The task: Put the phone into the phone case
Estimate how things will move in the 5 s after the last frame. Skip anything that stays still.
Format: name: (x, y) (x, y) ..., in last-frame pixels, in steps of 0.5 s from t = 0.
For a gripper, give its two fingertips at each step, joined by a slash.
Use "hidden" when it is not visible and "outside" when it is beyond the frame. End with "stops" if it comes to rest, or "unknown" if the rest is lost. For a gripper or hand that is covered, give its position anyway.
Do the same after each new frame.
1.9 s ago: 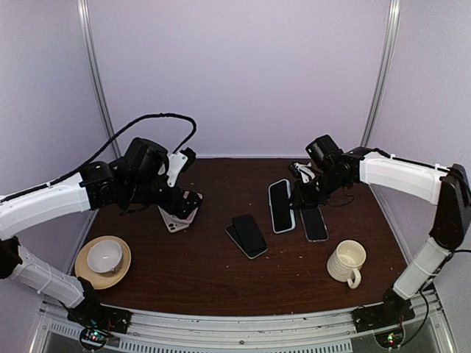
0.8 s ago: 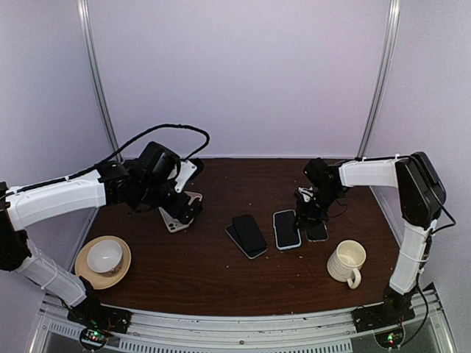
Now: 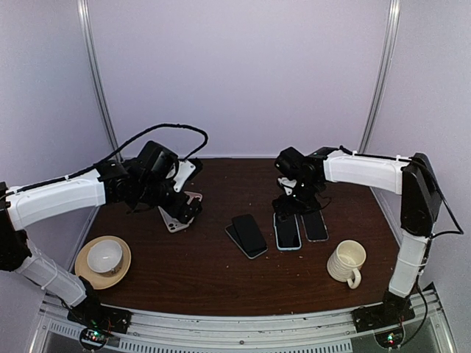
pink phone case: (187, 207) (187, 207) (187, 207) (183, 204) (189, 174) (192, 162) (195, 161) (204, 190) (220, 244) (228, 272) (236, 278)
robot's left gripper: (178, 191)/(200, 210) (166, 189)/(179, 191) (171, 206)/(180, 208) (175, 208)/(175, 208) (178, 166)/(178, 166) (180, 164)/(181, 164) (181, 164)/(181, 164) (167, 170)/(187, 177) (162, 189)/(188, 199) (161, 191)/(185, 199) (155, 190)/(178, 199)
robot's right gripper: (279, 221)/(302, 214) (270, 212)/(298, 201) (274, 218)/(302, 206) (275, 216)/(302, 205) (227, 186)/(254, 177) (200, 170)/(221, 166) (204, 169)/(206, 169) (210, 187)/(211, 187) (231, 257)/(231, 257) (239, 279)/(239, 279) (248, 286)/(248, 286)

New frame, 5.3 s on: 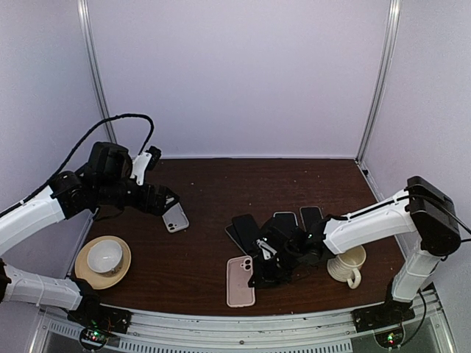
black phone: (249, 233) (249, 233) (249, 233) (249, 233) (249, 233) (249, 233) (249, 233) (249, 233) (249, 232) (254, 222) (259, 213)
robot's left gripper: (155, 190)/(178, 199) (155, 191)/(179, 200) (154, 190)/(178, 199) (154, 190)/(177, 198) (154, 189)/(177, 198) (153, 192)/(176, 199) (154, 194)/(176, 201) (155, 196)/(178, 203) (155, 196)/(178, 203) (156, 199)/(178, 206) (159, 203)/(181, 209)
robot's right gripper: (251, 287)/(251, 287) (255, 291)/(260, 291) (254, 283)/(267, 281) (254, 280)/(262, 279) (252, 276)/(263, 273) (240, 217)/(269, 208) (233, 227)/(257, 217) (235, 231)/(255, 222) (235, 231)/(253, 223) (235, 227)/(253, 218) (236, 214)/(255, 204)

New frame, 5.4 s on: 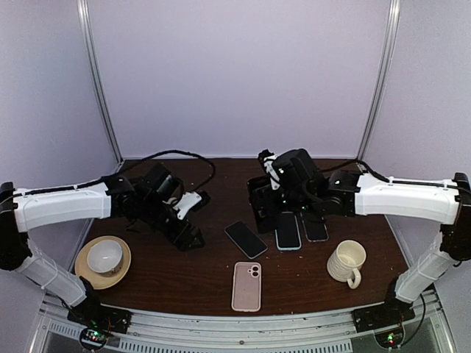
pink phone case: (247, 287) (247, 287) (253, 286) (257, 285) (260, 285) (261, 285) (261, 285) (261, 285) (261, 285) (261, 285) (263, 288)
black phone: (263, 204) (282, 217) (295, 220) (283, 242) (264, 269) (259, 280) (260, 281) (260, 282) (261, 284) (261, 284) (263, 287)
robot's left gripper: (189, 231)/(203, 245) (211, 290)/(212, 304) (234, 292)/(235, 303) (236, 274)/(240, 288) (181, 211)/(204, 228) (173, 210)/(197, 226) stops
robot's right gripper: (251, 199)/(273, 191) (273, 211)/(295, 205) (283, 213)/(305, 207) (286, 219)/(309, 212) (250, 257)/(273, 248) (243, 270)/(266, 261) (244, 273)/(267, 263) (244, 273)/(267, 262) (245, 273)/(268, 262) (247, 275)/(270, 265) (248, 280)/(271, 271)

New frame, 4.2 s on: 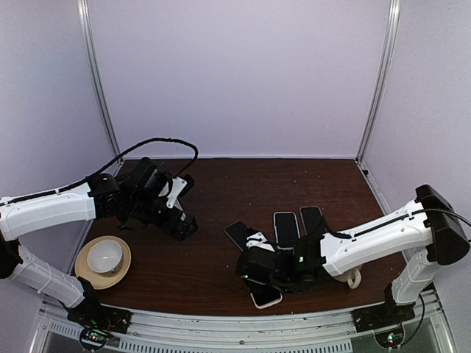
pink phone case: (261, 285) (262, 285) (263, 289) (263, 289) (263, 289) (263, 289) (263, 289) (263, 289) (263, 287) (257, 270) (250, 253)
black phone: (261, 284) (262, 285) (263, 288) (263, 289) (263, 289) (263, 289) (263, 289) (263, 289) (263, 287) (257, 270) (250, 253)
robot's left gripper: (172, 213)/(196, 229) (172, 213)/(196, 228) (172, 213)/(196, 228) (172, 212)/(195, 228) (172, 213)/(196, 228) (173, 213)/(196, 228) (173, 214)/(196, 229) (173, 214)/(196, 229) (173, 214)/(197, 230) (173, 214)/(197, 230) (192, 217)/(208, 233)
robot's right gripper: (245, 274)/(268, 263) (247, 275)/(270, 266) (249, 281)/(272, 273) (255, 281)/(277, 273) (265, 285)/(280, 280) (275, 300)/(279, 298) (264, 300)/(286, 289) (249, 299)/(281, 286) (250, 301)/(278, 291) (251, 299)/(276, 290) (244, 268)/(269, 255)

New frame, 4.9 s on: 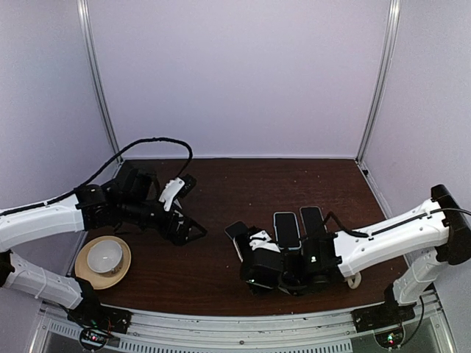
pink phone case: (252, 256) (233, 233) (231, 233) (233, 239) (230, 272) (228, 285) (229, 283) (229, 269) (226, 256) (218, 251) (213, 246)
black phone: (252, 256) (233, 233) (231, 233) (233, 240) (230, 273) (228, 287) (229, 285) (229, 271) (226, 258) (218, 252) (213, 248)
robot's left gripper: (188, 217)/(206, 233) (206, 216)/(213, 227) (210, 218)/(213, 221) (215, 228)/(216, 230) (216, 258)/(216, 261) (213, 268)/(211, 272) (214, 267)/(212, 271) (219, 252)/(212, 273) (223, 261)/(222, 265) (213, 258)/(212, 262) (212, 256)/(210, 260)
robot's right gripper: (247, 274)/(272, 262) (226, 254)/(253, 237) (221, 254)/(247, 236) (225, 260)/(250, 241) (243, 280)/(262, 249) (230, 285)/(236, 261) (229, 278)/(230, 272) (235, 262)/(236, 256) (230, 245)/(232, 239) (233, 266)/(242, 233) (231, 275)/(235, 260)

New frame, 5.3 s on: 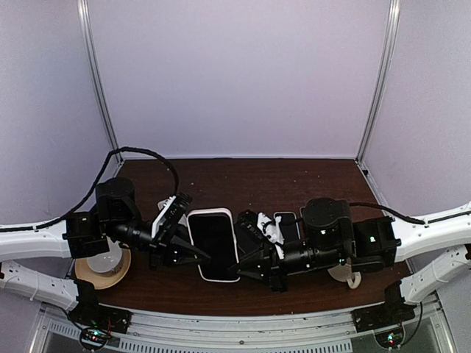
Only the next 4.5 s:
pink phone case: (213, 245) (215, 244) (214, 247) (214, 254) (214, 253) (215, 250) (210, 245) (209, 242) (213, 245) (218, 244)
black phone: (213, 246) (215, 246) (214, 249) (214, 256) (214, 255) (215, 251) (210, 247) (209, 243) (213, 245) (218, 245)
robot's left gripper: (211, 255)/(210, 259) (215, 250)/(211, 261) (214, 254)/(212, 258) (212, 262)/(211, 266) (213, 259)/(211, 265) (215, 255)/(214, 258) (207, 249)/(206, 253) (206, 246)/(205, 251) (196, 215)/(194, 233) (197, 218)/(197, 222)
robot's right gripper: (230, 270)/(230, 269) (231, 269)/(232, 268) (229, 276)/(235, 249) (221, 245)/(227, 223) (217, 241)/(218, 239) (222, 235)/(222, 233) (224, 264)/(229, 247) (222, 262)/(223, 261) (230, 267)/(231, 266) (234, 266)/(234, 265)

